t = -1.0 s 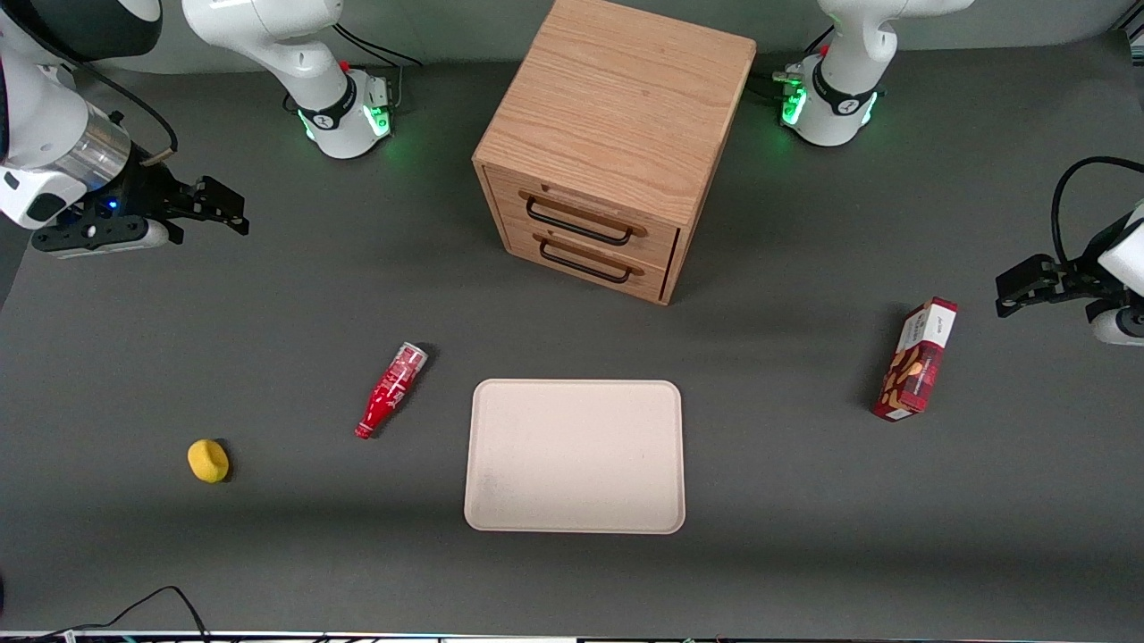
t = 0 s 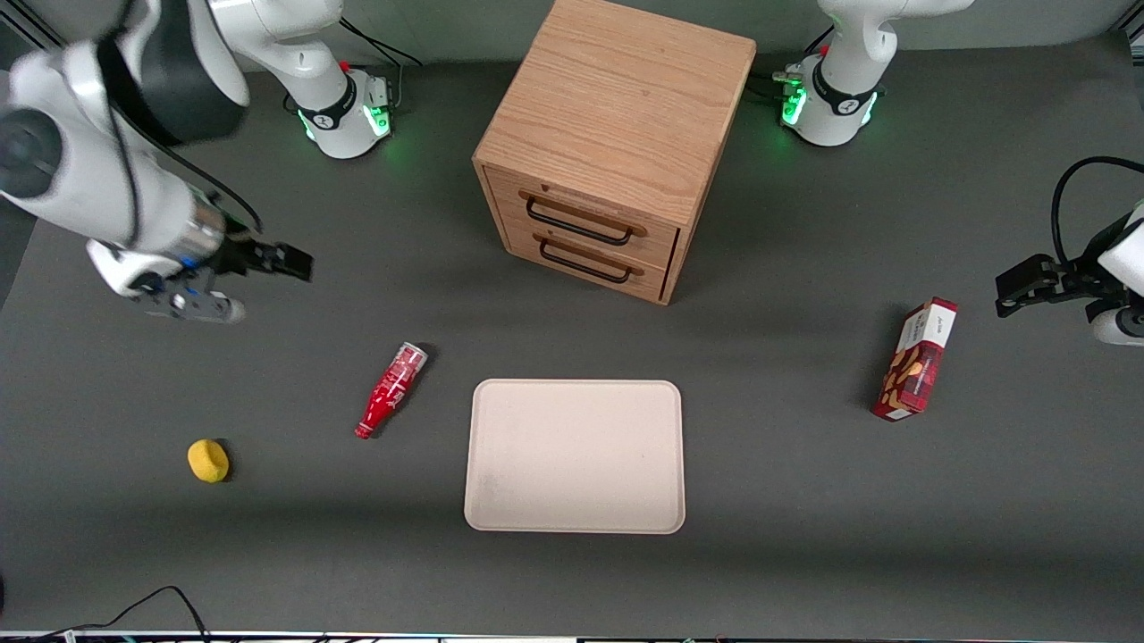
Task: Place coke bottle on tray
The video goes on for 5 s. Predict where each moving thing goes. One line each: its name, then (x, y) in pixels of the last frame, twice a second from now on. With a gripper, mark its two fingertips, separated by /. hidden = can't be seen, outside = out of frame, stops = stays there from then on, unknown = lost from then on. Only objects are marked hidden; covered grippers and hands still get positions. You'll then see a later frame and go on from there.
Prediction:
red coke bottle: (391, 389) (391, 389) (391, 389) (391, 389) (391, 389) (391, 389) (388, 387) (353, 363) (276, 300) (246, 279) (308, 322)
gripper: (248, 269)/(306, 274) (330, 334)/(377, 354) (356, 361)/(396, 384) (369, 370)/(408, 394) (376, 371)/(413, 393) (386, 377)/(408, 390) (386, 377)/(407, 390) (349, 355)/(373, 369) (259, 272)/(290, 283) (216, 252)/(250, 261) (271, 298)/(306, 306)

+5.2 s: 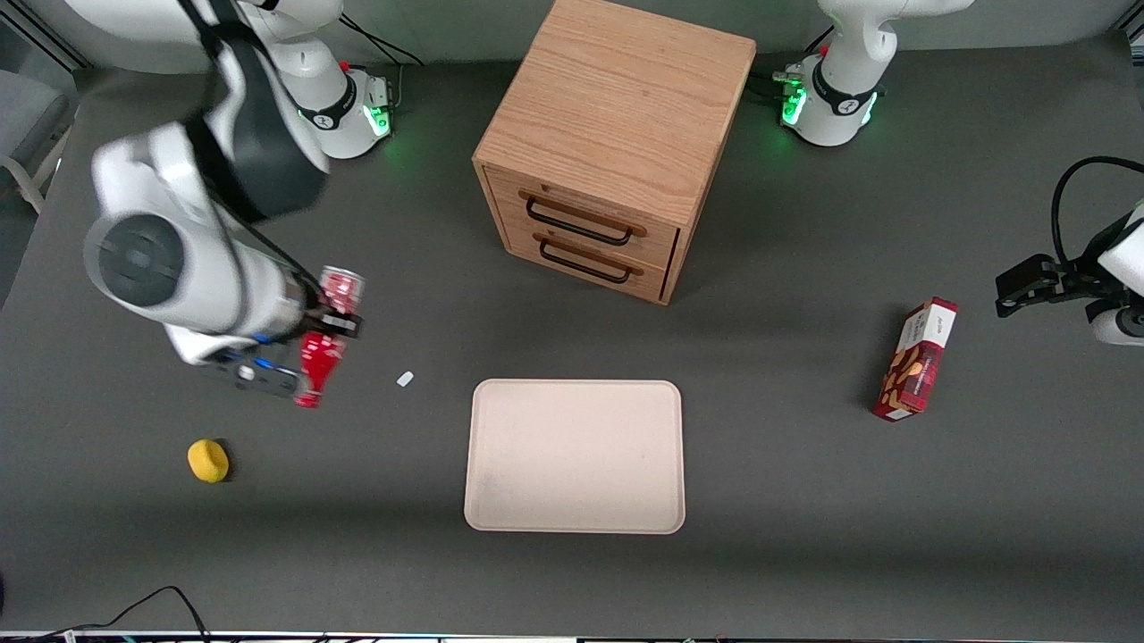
red coke bottle: (327, 336) (441, 426) (470, 452) (484, 460) stops
gripper: (320, 320)/(354, 329) (430, 415)/(461, 420) (453, 442)/(483, 441) (470, 450)/(498, 448) (469, 452)/(502, 450) (457, 457)/(507, 454) (457, 457)/(507, 454) (454, 455)/(504, 452) (427, 415)/(481, 412) (331, 326)/(391, 321) (214, 262)/(278, 256)

